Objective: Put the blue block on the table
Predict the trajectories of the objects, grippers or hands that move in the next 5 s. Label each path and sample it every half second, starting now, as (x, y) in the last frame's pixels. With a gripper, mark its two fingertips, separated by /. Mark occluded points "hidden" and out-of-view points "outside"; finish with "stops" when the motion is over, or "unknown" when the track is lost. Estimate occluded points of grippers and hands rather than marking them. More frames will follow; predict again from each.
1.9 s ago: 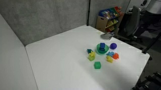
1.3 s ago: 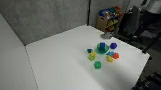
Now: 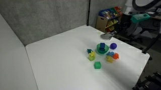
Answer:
blue block: (102, 46) (102, 46) (102, 46) (102, 46) (102, 46) (102, 46) (102, 46) (102, 46) (102, 44) (100, 44) (98, 44)
gripper: (124, 33)/(116, 35) (117, 36)/(110, 37) (113, 38)/(105, 39) (110, 42)/(103, 42) (108, 42)/(101, 43) (106, 43)/(100, 44) (106, 44)/(99, 45) (104, 44)/(100, 45) (104, 43)/(100, 44) (102, 38)/(98, 38) (98, 38)/(95, 39)

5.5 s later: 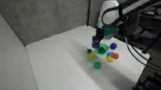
blue block: (96, 45) (98, 49) (100, 53) (100, 56) (102, 60) (102, 62) (100, 62) (100, 62) (101, 62) stops
gripper: (98, 44)/(95, 45) (102, 50)/(99, 51) (102, 50)/(99, 52) (102, 54)/(99, 56) (105, 58)/(102, 60) (105, 60)/(102, 62) (102, 60)/(99, 62) (102, 60)/(99, 62) (102, 59)/(100, 61) (103, 59)/(101, 61) (104, 59)/(101, 62)

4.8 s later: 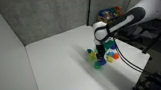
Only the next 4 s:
gripper: (103, 59)/(101, 62) (104, 59)/(102, 62) (104, 60)/(101, 63) (104, 60)/(101, 64) (104, 55)/(100, 60) (101, 48)/(97, 52) (104, 43)/(99, 46) (116, 39)/(110, 43) (131, 27)/(123, 30)

